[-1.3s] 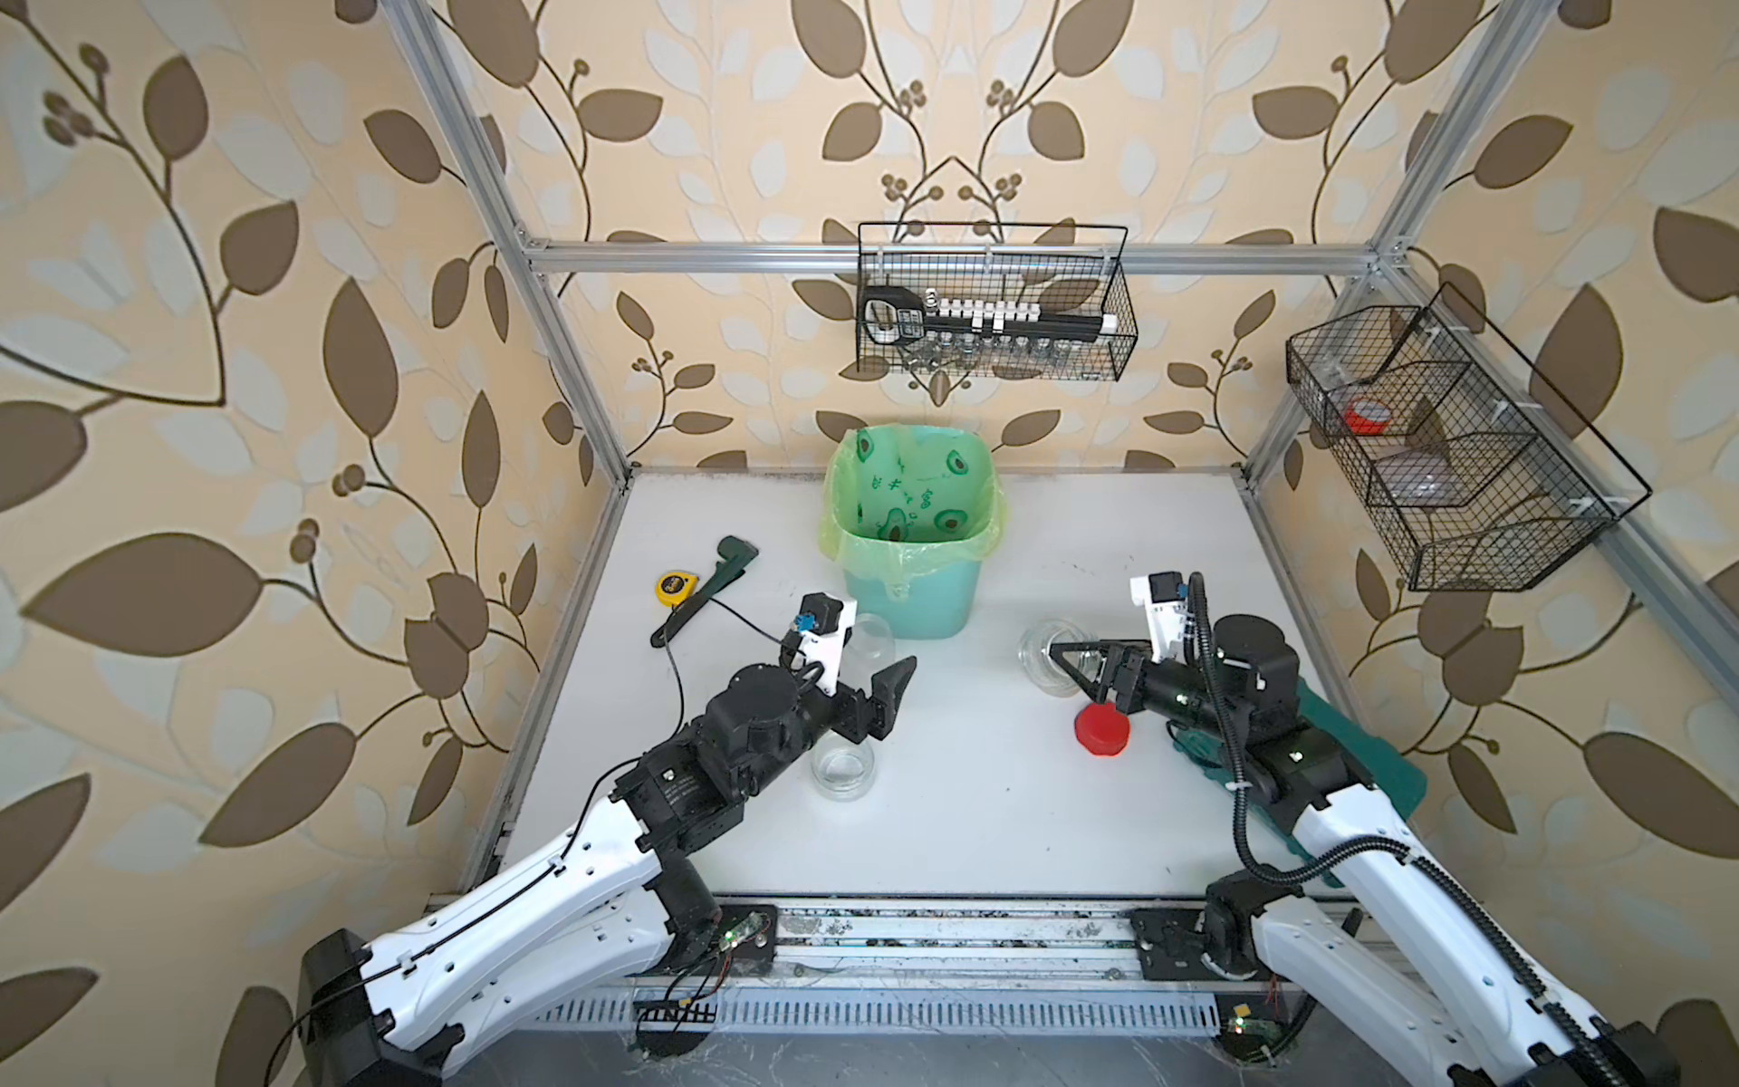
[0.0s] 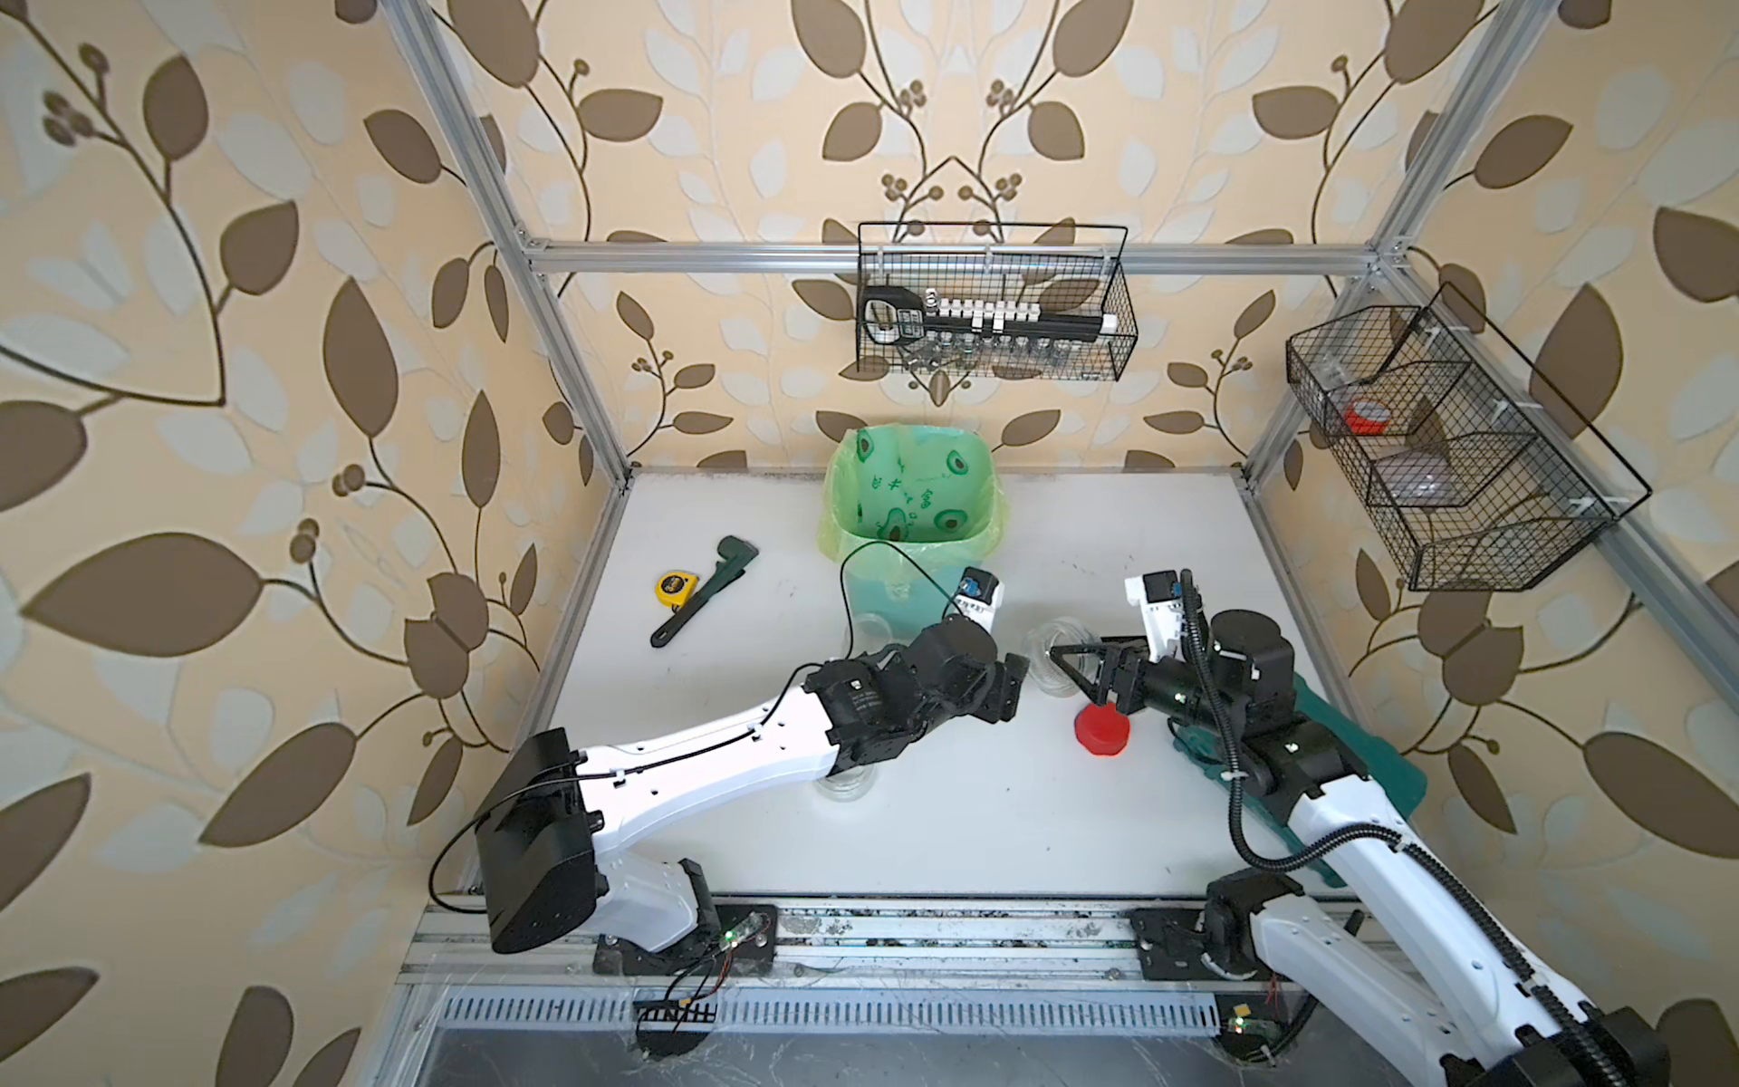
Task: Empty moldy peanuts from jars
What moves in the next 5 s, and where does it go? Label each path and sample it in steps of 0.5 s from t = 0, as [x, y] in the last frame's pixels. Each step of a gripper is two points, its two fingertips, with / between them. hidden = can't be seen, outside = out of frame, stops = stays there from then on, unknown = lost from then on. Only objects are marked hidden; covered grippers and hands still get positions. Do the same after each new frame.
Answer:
clear jar: [1057, 652] [1059, 654] [1059, 655] [1056, 657] [1048, 660] [1019, 671] [987, 705] [955, 730] [935, 743] stops
robot's left gripper: [973, 645]/[1028, 666] [1010, 646]/[1047, 660] [1022, 643]/[1047, 652] [1030, 643]/[1037, 645] [1024, 655]/[1031, 658] [984, 661]/[991, 664] [947, 688]/[953, 692] [925, 709]/[930, 715] [918, 720]/[921, 725] stops
robot's right gripper: [1054, 652]/[1082, 645] [1057, 649]/[1086, 643] [1056, 649]/[1086, 642] [1051, 651]/[1082, 642] [1045, 650]/[1085, 640] [1070, 637]/[1122, 627] stops

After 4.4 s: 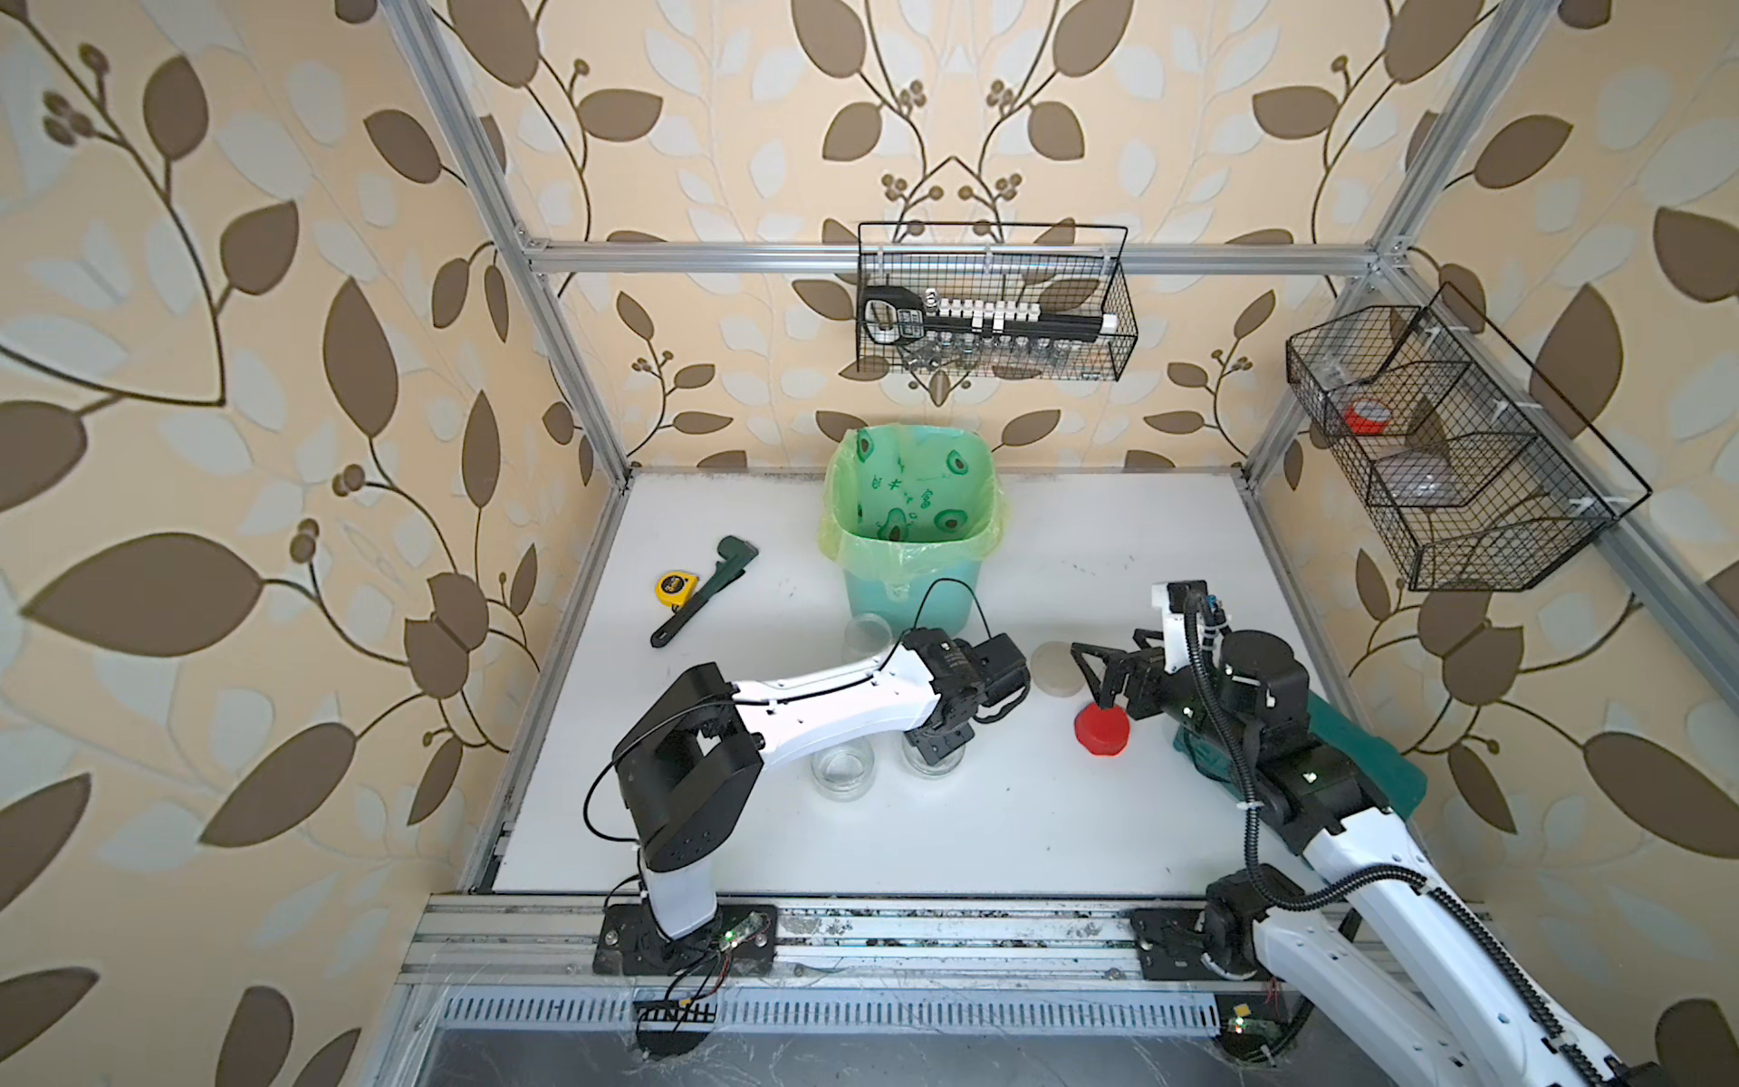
robot's left gripper: [916, 717]/[920, 723] [907, 716]/[910, 721] [899, 698]/[917, 729] [964, 666]/[1003, 699] [973, 711]/[1008, 738] [955, 722]/[988, 748] [951, 684]/[997, 719] [828, 586]/[909, 619] [701, 641]/[781, 648] [673, 657]/[745, 650] [699, 644]/[765, 641]
robot's right gripper: [1074, 648]/[1133, 636] [1073, 649]/[1131, 637] [1072, 650]/[1129, 637] [1122, 636]/[1188, 633] [1151, 629]/[1222, 636] [1152, 629]/[1223, 636] [1149, 629]/[1220, 637] [1155, 626]/[1229, 635] [1161, 610]/[1242, 617] [1202, 608]/[1279, 629] [1183, 624]/[1253, 646]

